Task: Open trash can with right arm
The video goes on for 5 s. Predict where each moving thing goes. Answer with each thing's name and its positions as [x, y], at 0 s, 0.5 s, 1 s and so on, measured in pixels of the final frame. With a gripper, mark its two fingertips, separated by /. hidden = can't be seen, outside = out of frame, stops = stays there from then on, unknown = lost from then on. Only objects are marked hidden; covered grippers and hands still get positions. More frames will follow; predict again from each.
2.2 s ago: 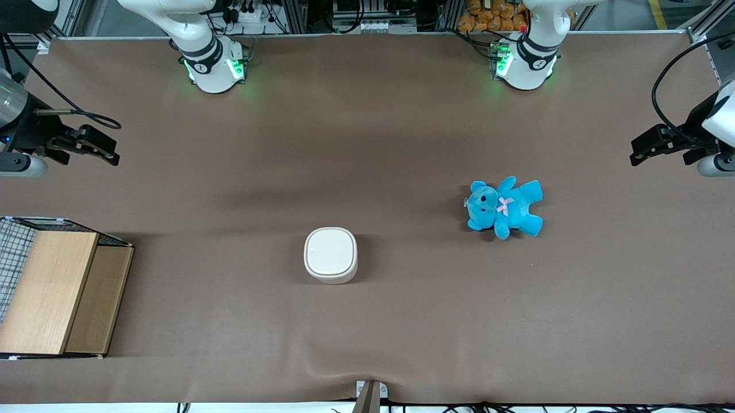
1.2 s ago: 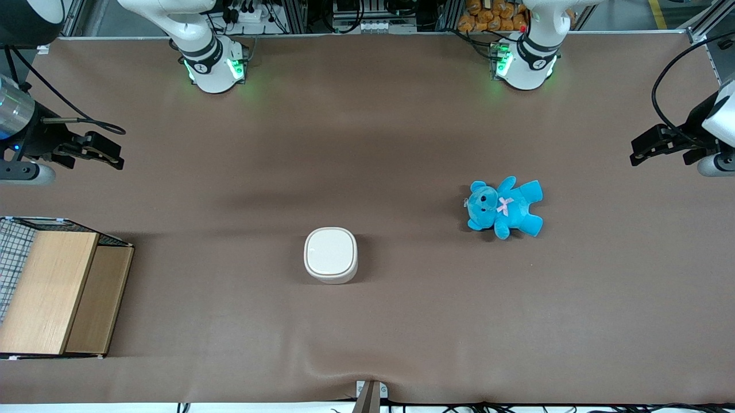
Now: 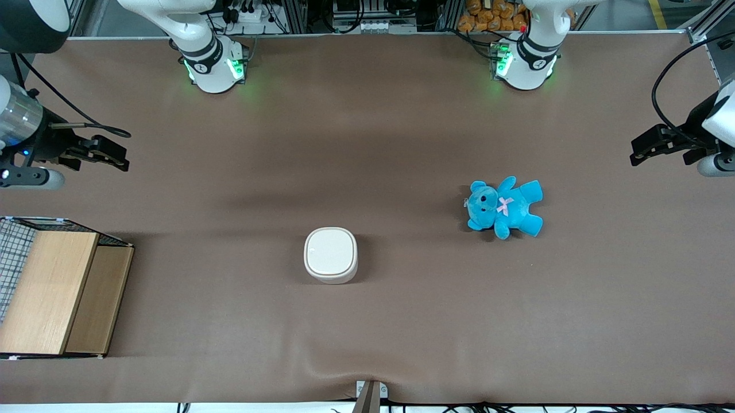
gripper: [82, 167]/[126, 167] [113, 186]/[153, 185] [160, 208]/[193, 204] [203, 216]/[231, 213] [249, 223]/[272, 221] [287, 230]/[288, 230] [323, 225]/[324, 225] [314, 242]/[314, 242] [311, 251]/[311, 251] stops

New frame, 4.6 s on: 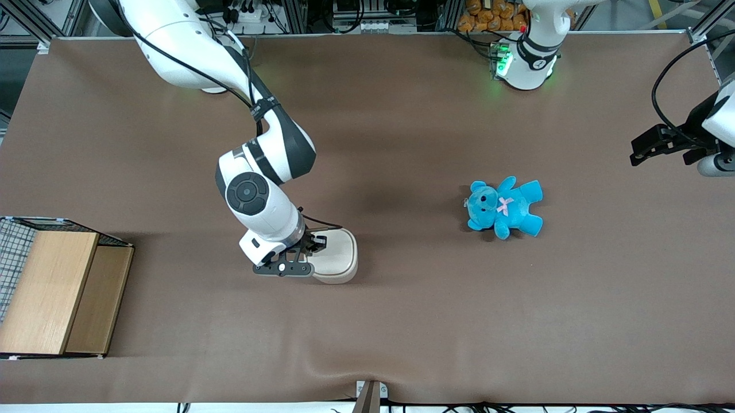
gripper: [310, 253]/[310, 253] [311, 254]/[311, 254] [312, 255]/[312, 255] [312, 256]/[312, 256] [312, 248]/[313, 248] [318, 238]/[319, 238] [333, 230]/[333, 230] [306, 222]/[324, 223] [225, 228]/[261, 230] [166, 237]/[201, 238] [130, 215]/[170, 216]

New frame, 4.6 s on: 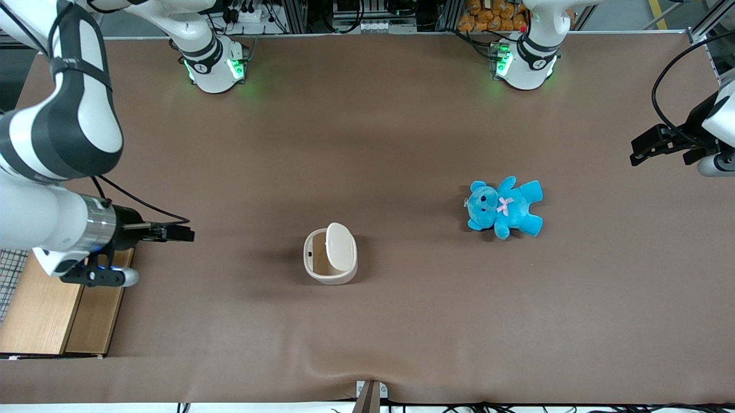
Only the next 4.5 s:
gripper: [156, 235]/[192, 236] [126, 206]/[167, 206] [95, 166]/[140, 168] [83, 149]/[128, 151] [73, 149]/[118, 152] [73, 149]/[118, 152] [73, 150]/[119, 151] stops

